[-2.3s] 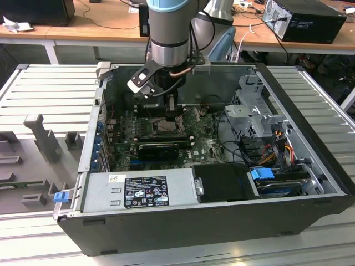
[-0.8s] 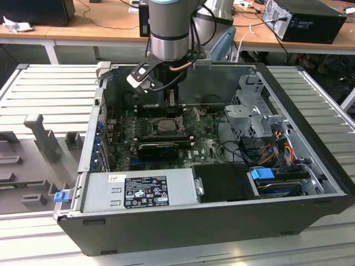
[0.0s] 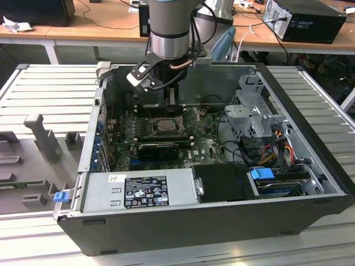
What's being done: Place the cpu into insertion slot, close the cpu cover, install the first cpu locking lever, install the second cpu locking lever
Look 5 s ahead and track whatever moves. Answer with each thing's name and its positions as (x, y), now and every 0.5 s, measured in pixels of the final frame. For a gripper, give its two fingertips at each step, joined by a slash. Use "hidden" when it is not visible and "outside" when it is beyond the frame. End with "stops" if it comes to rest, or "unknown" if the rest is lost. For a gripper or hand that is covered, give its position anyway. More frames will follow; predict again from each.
gripper: (171, 117)/(171, 117) (171, 114)/(171, 114) (174, 114)/(174, 114) (175, 114)/(175, 113) (177, 113)/(177, 113) (180, 113)/(180, 113) (182, 113)/(182, 113) (188, 112)/(188, 112) (193, 112)/(193, 112) (197, 112)/(197, 112) (201, 112)/(201, 112)

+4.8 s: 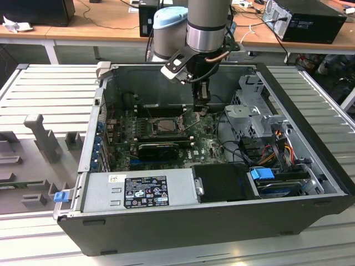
metal CPU cover: (190, 119) (190, 119) (190, 119) (190, 119) (190, 118) (188, 118) (187, 117) (185, 117) stops
gripper: (198, 112)/(198, 112) (204, 112)/(204, 111) (205, 112)/(205, 112) (206, 115)/(206, 115) (204, 116)/(204, 116) (201, 116)/(201, 116) (198, 116)/(198, 116) (196, 116)/(196, 116) (194, 116)/(194, 116) stops

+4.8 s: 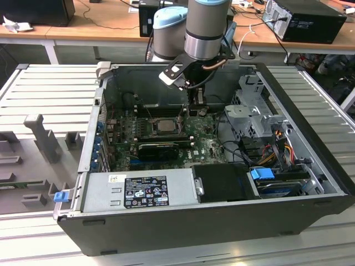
metal CPU cover: (183, 116) (183, 116) (182, 116) (182, 116) (182, 116) (181, 116) (181, 116) (180, 116) (180, 116) (174, 120) (169, 124)
gripper: (192, 116)/(192, 116) (192, 116)/(191, 116) (190, 116)/(190, 116) (190, 116)/(190, 116) (189, 116)/(189, 116) (189, 116)/(189, 116) (188, 116)/(188, 116) (187, 117)/(187, 116) (186, 117)/(186, 116) (185, 117)/(185, 116) (183, 117)/(183, 116)

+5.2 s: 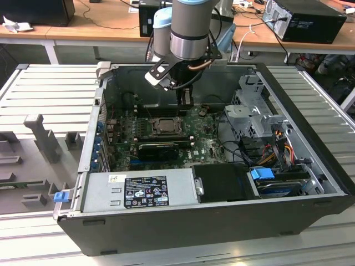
gripper: (181, 117)/(181, 117) (174, 121)/(174, 121) (172, 121)/(172, 121) (168, 121)/(168, 121) (166, 120)/(166, 120) stops

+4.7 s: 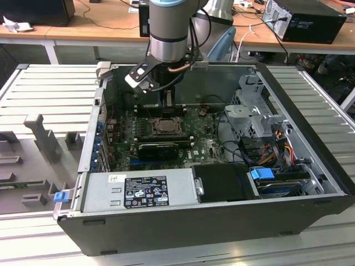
gripper: (166, 118)/(166, 118) (166, 118)/(166, 118) (166, 118)/(166, 118) (166, 116)/(166, 116) (166, 115)/(166, 115) (166, 114)/(166, 114) (166, 114)/(166, 114) (166, 114)/(166, 113) (167, 111)/(167, 111) (167, 106)/(167, 106) (167, 105)/(167, 104)

